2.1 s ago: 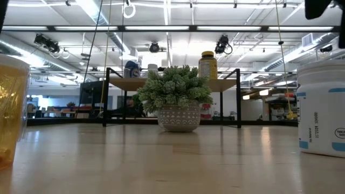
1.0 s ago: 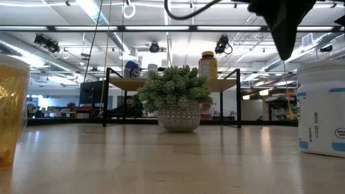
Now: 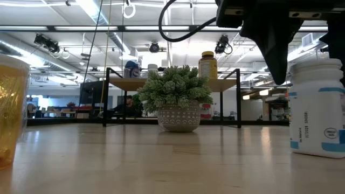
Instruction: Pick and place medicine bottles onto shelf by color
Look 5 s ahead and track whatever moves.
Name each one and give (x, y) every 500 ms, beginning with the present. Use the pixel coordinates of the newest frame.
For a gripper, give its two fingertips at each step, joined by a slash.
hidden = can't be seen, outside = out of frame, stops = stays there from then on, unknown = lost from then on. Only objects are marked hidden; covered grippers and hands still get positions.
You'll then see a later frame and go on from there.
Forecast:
white bottle with blue label: (318, 109) (318, 109) (317, 108) (255, 59) (222, 47) (200, 46) (178, 46) (178, 40) (179, 33) (176, 27) (170, 20)
robot's left gripper: outside outside outside outside outside outside outside outside (152, 22)/(154, 17) (157, 31)/(160, 27) (160, 30)/(163, 26)
robot's right gripper: (286, 83)/outside (293, 81)/outside (298, 81)/(342, 84) (249, 31)/(275, 39) (190, 29)/(202, 36) (182, 44)/(191, 49) (180, 37)/(186, 42) (188, 32)/(195, 38) (181, 22)/(189, 30) (180, 16)/(188, 24) (170, 5)/(178, 16)

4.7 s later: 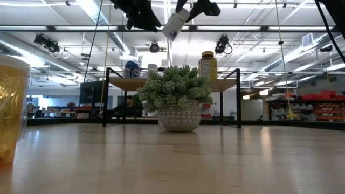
white bottle with blue label: (176, 24) (166, 18) (168, 20) (169, 22) (172, 28) (175, 44) (178, 60) (177, 66) (178, 66) (179, 68) (179, 72)
robot's left gripper: (158, 31)/(161, 26) (160, 33)/(164, 29) (163, 31)/(166, 26) (162, 33)/(165, 28) (162, 33)/(165, 27) (151, 25)/(154, 20) (142, 5)/outside outside stops
robot's right gripper: (178, 12)/(186, 21) (170, 5)/(177, 15) (171, 9)/(178, 19) (169, 10)/(176, 19) (172, 17)/(179, 25) (181, 33)/(188, 38) (176, 54)/(183, 58) (176, 59)/(183, 62) (175, 58)/(182, 60) (176, 60)/(182, 62) (175, 65)/(181, 66)

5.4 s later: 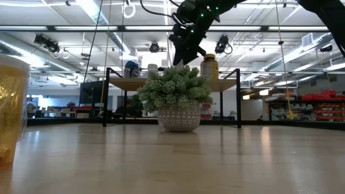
robot's right gripper: (174, 64)/(180, 66) (175, 64)/(182, 66) (184, 42)/(192, 42) (202, 53)/(212, 53) (203, 54)/(216, 56) (202, 56)/(215, 58) (204, 56)/(214, 58) (206, 56)/(215, 57) (204, 46)/(213, 48) (199, 47)/(213, 50) (198, 56)/(212, 58)

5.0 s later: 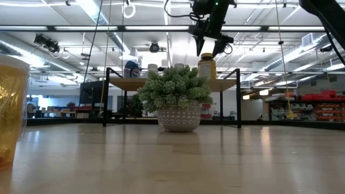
robot's left gripper: outside outside outside outside outside (94, 1)/outside outside (15, 15)/outside outside outside outside
robot's right gripper: (198, 56)/(212, 58) (199, 57)/(212, 59) (202, 57)/(212, 59) (200, 56)/(211, 58) (199, 46)/(212, 49) (189, 26)/(202, 34) outside outside outside outside outside

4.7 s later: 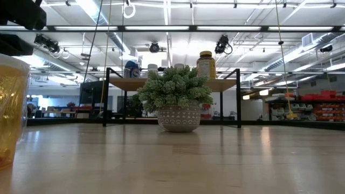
pink bottle with white cap: hidden hidden hidden hidden (98, 47) (119, 56) (130, 59) (129, 61) (129, 62) (125, 66) (124, 67)
robot's left gripper: outside outside outside (2, 49)/outside (113, 35)/(115, 29) (120, 47)/(122, 44) (130, 56)/(133, 53) (129, 57)/(134, 53) (128, 57)/(133, 54) (124, 62)/(129, 59) (122, 64)/(128, 61)

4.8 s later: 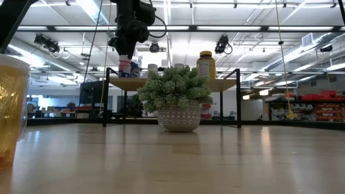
robot's left gripper: (124, 62)/(129, 59) (121, 64)/(128, 61) (122, 63)/(130, 59) (128, 56)/(134, 52) (142, 21)/(147, 11) outside outside outside (28, 29)/outside (34, 79)/outside (35, 84)/outside

